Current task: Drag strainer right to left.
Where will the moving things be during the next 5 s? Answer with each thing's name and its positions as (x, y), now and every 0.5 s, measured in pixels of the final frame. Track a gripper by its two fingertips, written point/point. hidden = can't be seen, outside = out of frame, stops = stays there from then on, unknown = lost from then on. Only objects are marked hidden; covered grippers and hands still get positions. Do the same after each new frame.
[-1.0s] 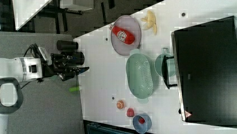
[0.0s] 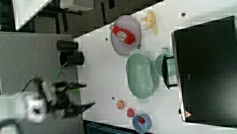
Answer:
green oval strainer: (139, 76) (139, 76) (138, 76) (137, 77) (135, 77) (129, 78) (123, 79) (117, 80) (110, 80) (103, 81) (99, 81)
black robot gripper: (87, 86)/(95, 103) (123, 77)/(127, 93) (127, 76)/(131, 91) (132, 75)/(134, 90) (136, 74)/(138, 88) (129, 75)/(131, 89) (122, 76)/(123, 89) (115, 77)/(116, 90) (109, 77)/(110, 90) (103, 77)/(104, 89) (99, 79)/(100, 91)

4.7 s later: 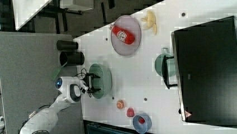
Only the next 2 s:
black robot gripper: (100, 77)/(101, 89) (98, 80)/(99, 92) (96, 83)/(97, 94) (83, 70)/(87, 84) (73, 58)/(80, 74)

